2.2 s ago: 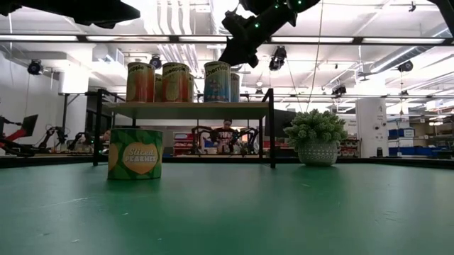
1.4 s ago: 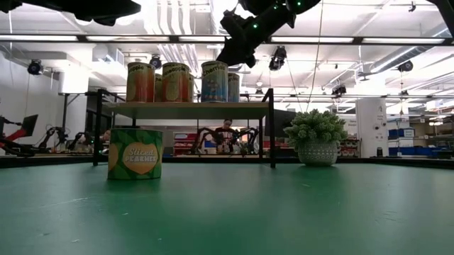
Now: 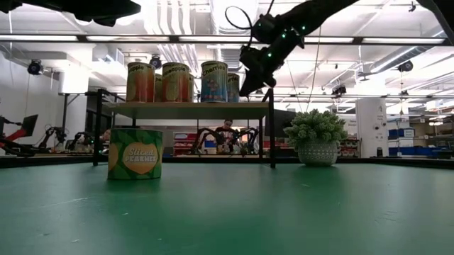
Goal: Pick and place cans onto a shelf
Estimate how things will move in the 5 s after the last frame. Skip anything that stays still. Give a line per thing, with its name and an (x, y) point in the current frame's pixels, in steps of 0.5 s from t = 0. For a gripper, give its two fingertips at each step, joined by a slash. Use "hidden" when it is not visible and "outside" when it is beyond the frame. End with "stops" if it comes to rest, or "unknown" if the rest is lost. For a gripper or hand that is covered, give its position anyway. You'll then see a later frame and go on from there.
blue cherries can: (228, 89) (222, 89) (218, 89) hidden hidden hidden hidden hidden hidden hidden hidden
robot's right gripper: (240, 95)/(240, 95) (232, 89)/(232, 89) (231, 88)/(231, 88) (229, 89)/(229, 89) (235, 71)/(235, 71) (226, 73)/(226, 73) (222, 69)/(222, 69) (218, 67)/(218, 67) (221, 54)/(221, 54) (228, 57)/(228, 57) (222, 91)/(222, 91)

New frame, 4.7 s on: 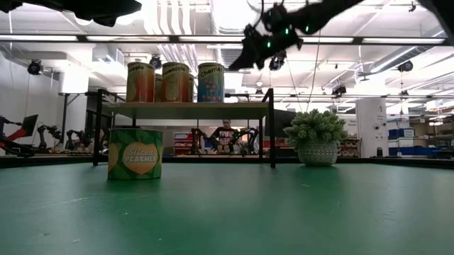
robot's left gripper: (141, 6)/(141, 6) (141, 6)/(141, 6) (141, 6)/(141, 6) (141, 6)/(141, 6) (141, 6)/(141, 6) (141, 6)/(141, 6) (141, 5)/(141, 5) (141, 5)/(141, 5) (141, 4)/(141, 4) (141, 11)/(141, 11) (147, 52)/(147, 52)
robot's right gripper: (228, 68)/(228, 68) (220, 89)/(220, 89) (219, 83)/(219, 83) (220, 83)/(220, 83) (220, 82)/(220, 82) (220, 62)/(220, 62) (211, 64)/(211, 64) (216, 72)/(216, 72) (217, 41)/(217, 42) outside outside

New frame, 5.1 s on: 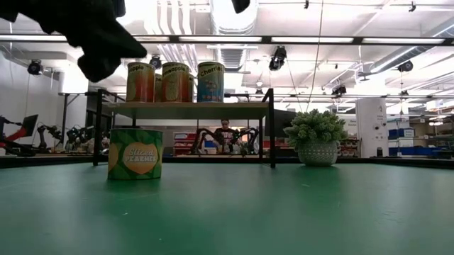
green sliced peaches can: (135, 154) (135, 154) (135, 154) (135, 154) (137, 154) (144, 154) (150, 154) (168, 126) (186, 97) (204, 69) (247, 18)
robot's left gripper: (145, 53)/(145, 53) (138, 47)/(138, 47) (135, 53)/(135, 53) (115, 65)/(115, 65) (77, 98)/(77, 98) (100, 147)/(100, 147) (122, 165)/(122, 165) (124, 166)/(124, 166) (127, 164)/(127, 164) (146, 100)/(146, 100) outside
robot's right gripper: outside outside outside (326, 50)/(326, 50) (255, 62)/(255, 62) (239, 79)/(236, 82) (208, 139)/(208, 139) (165, 155)/(168, 155) (161, 144)/(163, 144) (219, 64)/(213, 75) (252, 16)/(254, 25)

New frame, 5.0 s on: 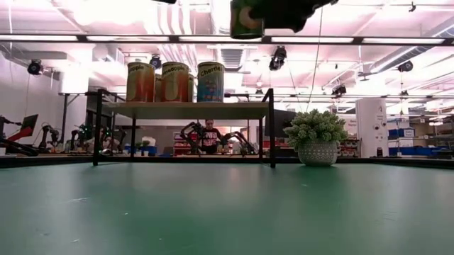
green sliced peaches can: (247, 18) (253, 47) (252, 74) (249, 81) (247, 89) (244, 96) stops
robot's left gripper: outside outside (172, 1)/(172, 1) (172, 1)/(172, 1) outside outside outside outside outside outside (151, 19)/(151, 19)
robot's right gripper: (252, 16)/(254, 25) (253, 45)/(259, 48) (252, 73)/(258, 75) (245, 90)/(252, 91) (244, 92)/(252, 93) (248, 89)/(256, 90) (248, 75)/(251, 76) (241, 90)/(241, 90) (244, 95)/(244, 95) (244, 91)/(244, 91) (243, 44)/(243, 44)

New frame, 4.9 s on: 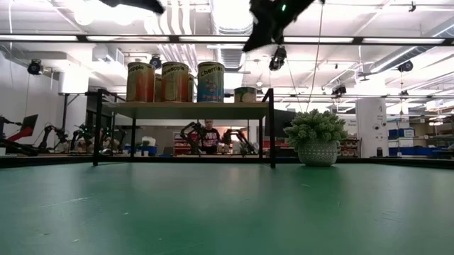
white Saucy O's can: hidden hidden hidden hidden hidden (44, 154) (44, 154) (56, 154) (56, 154) (59, 149) (74, 123)
robot's left gripper: (166, 8)/(166, 8) outside outside outside outside (9, 159)/(9, 159) (1, 158)/(1, 158) (19, 156)/(19, 156) outside outside outside
robot's right gripper: (242, 53)/(242, 53) (237, 12)/(237, 12) outside outside outside (235, 30)/(235, 30) (195, 75)/(188, 84) (140, 121)/(143, 125) (101, 134)/(113, 136) (63, 141)/(83, 140) (67, 116)/(80, 121)

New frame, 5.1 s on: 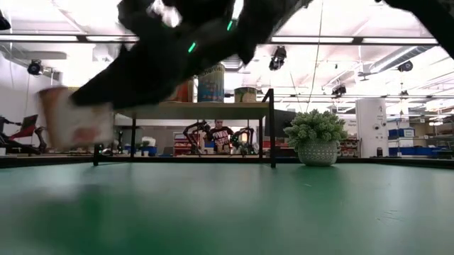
white Saucy O's can: (77, 118) (188, 78) (253, 65) (247, 86) (246, 91) stops
robot's left gripper: outside (7, 147)/(7, 147) (11, 144)/(11, 144) (21, 138)/(21, 138) (21, 138)/(21, 138) (21, 138)/(21, 138) (23, 137)/(23, 137) (23, 137)/(23, 137) (23, 137)/(23, 137) outside outside
robot's right gripper: (86, 98)/(94, 106) (215, 11)/(211, 27) (253, 57)/(258, 64) (243, 77)/(249, 84) (243, 82)/(251, 89) (247, 75)/(256, 83) (252, 63)/(256, 68) (242, 79)/(242, 79) (245, 81)/(245, 81) (249, 17)/(249, 17) outside

